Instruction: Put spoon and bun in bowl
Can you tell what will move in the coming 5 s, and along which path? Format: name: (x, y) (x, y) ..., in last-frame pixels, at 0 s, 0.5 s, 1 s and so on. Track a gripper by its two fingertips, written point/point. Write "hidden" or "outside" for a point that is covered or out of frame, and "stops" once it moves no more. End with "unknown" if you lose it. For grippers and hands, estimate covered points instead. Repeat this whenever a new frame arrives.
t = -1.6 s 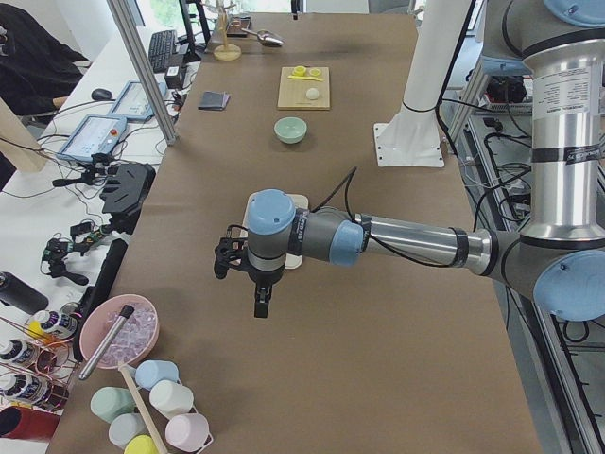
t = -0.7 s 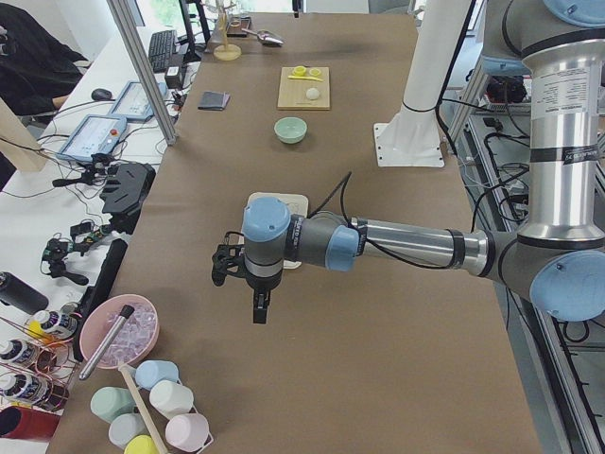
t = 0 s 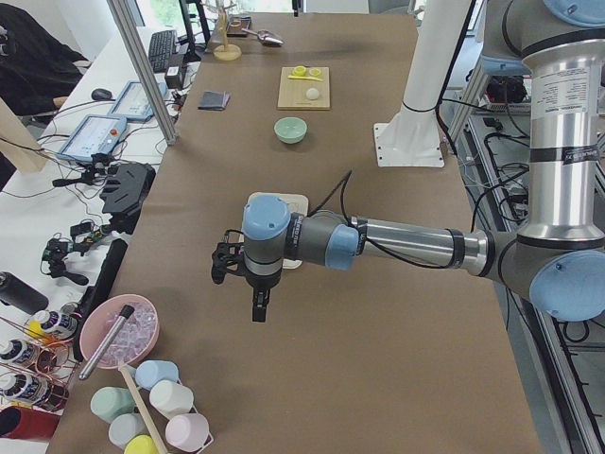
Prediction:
robot's left gripper: (259, 317)/(264, 284) (258, 316)/(263, 282) (256, 313)/(261, 280) (257, 313)/(262, 280) (258, 310)/(263, 277) (258, 309)/(263, 276) (247, 284)/(259, 254) (246, 239)/(263, 216) (256, 218)/(272, 197) (266, 222)/(281, 205) (268, 229)/(280, 215)
robot's right gripper: (294, 17)/(296, 9) (294, 18)/(296, 9) (294, 18)/(296, 9) (293, 17)/(296, 9) (294, 18)/(296, 10) (294, 18)/(297, 10) (292, 17)/(294, 9) (289, 18)/(290, 11) (289, 21)/(289, 15) (287, 22)/(286, 17) (287, 24)/(285, 18)

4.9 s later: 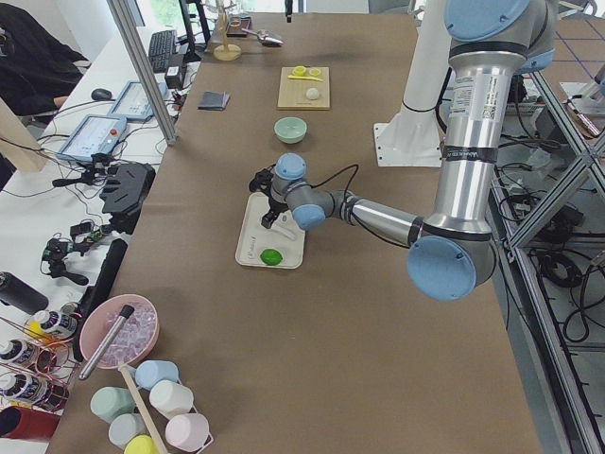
white spoon: (278, 228) (278, 228) (278, 228) (278, 226) (281, 216) (272, 184) (263, 153) (259, 143) (259, 141) (260, 139) (269, 132)
robot's left gripper: (267, 227)/(281, 211) (269, 233)/(281, 220) (274, 238)/(285, 225) (280, 236)/(283, 232) (289, 212)/(291, 209) (279, 173)/(280, 170) (269, 152)/(270, 148) (266, 149)/(267, 145) (266, 148)/(267, 144) (266, 145)/(267, 142) (271, 137)/(272, 134)
robot's right gripper: (287, 23)/(285, 18) (287, 25)/(285, 19) (287, 25)/(285, 19) (287, 25)/(285, 19) (283, 25)/(282, 20) (284, 50)/(283, 44) (299, 83)/(299, 74) (307, 94)/(306, 84) (308, 97)/(307, 88) (310, 95)/(310, 91) (301, 84)/(302, 81)

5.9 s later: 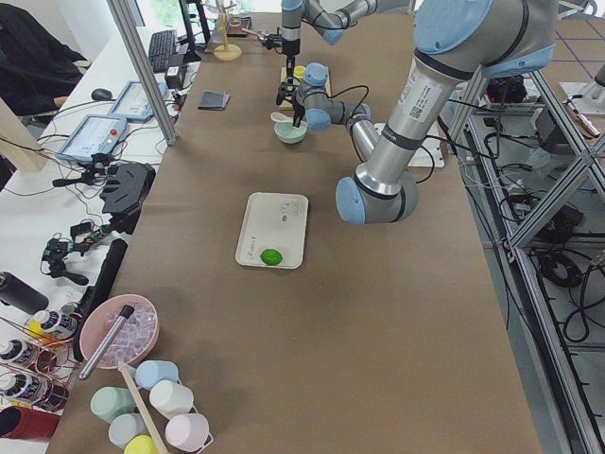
white spoon: (286, 120) hidden hidden hidden hidden (299, 131) stops
white round bun: (290, 80) hidden hidden hidden hidden (287, 126) stops
robot's left gripper: (294, 125)/(295, 122) (294, 122)/(295, 119) (290, 129)/(296, 116) (264, 144)/(276, 127) (242, 178)/(258, 158) (240, 186)/(256, 167) (240, 190)/(256, 170) (238, 219)/(252, 195) (234, 256)/(247, 229) (230, 284)/(242, 254) (243, 318)/(255, 285)
robot's right gripper: (288, 84)/(288, 83) (287, 85)/(288, 83) (286, 86)/(286, 85) (284, 100)/(284, 99) (281, 115)/(282, 112) (280, 117)/(284, 109) (282, 105)/(285, 98) (285, 61)/(285, 53) (282, 30)/(281, 21) (285, 16)/(284, 9) (291, 14)/(290, 7)

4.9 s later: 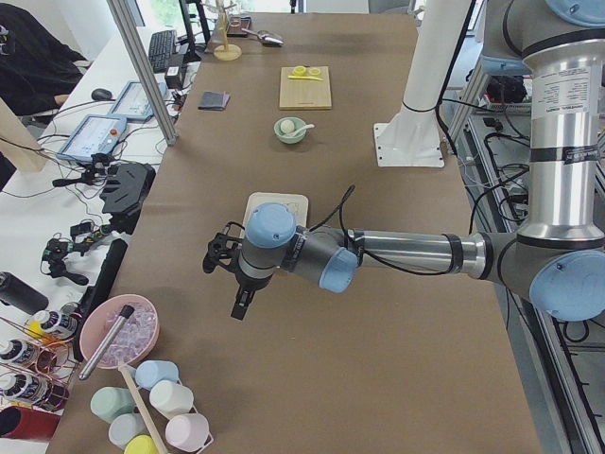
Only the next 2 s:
robot's left gripper: (238, 311)/(251, 279) (251, 321)/(260, 287) (251, 319)/(258, 284) (249, 318)/(256, 283) (247, 316)/(254, 281)

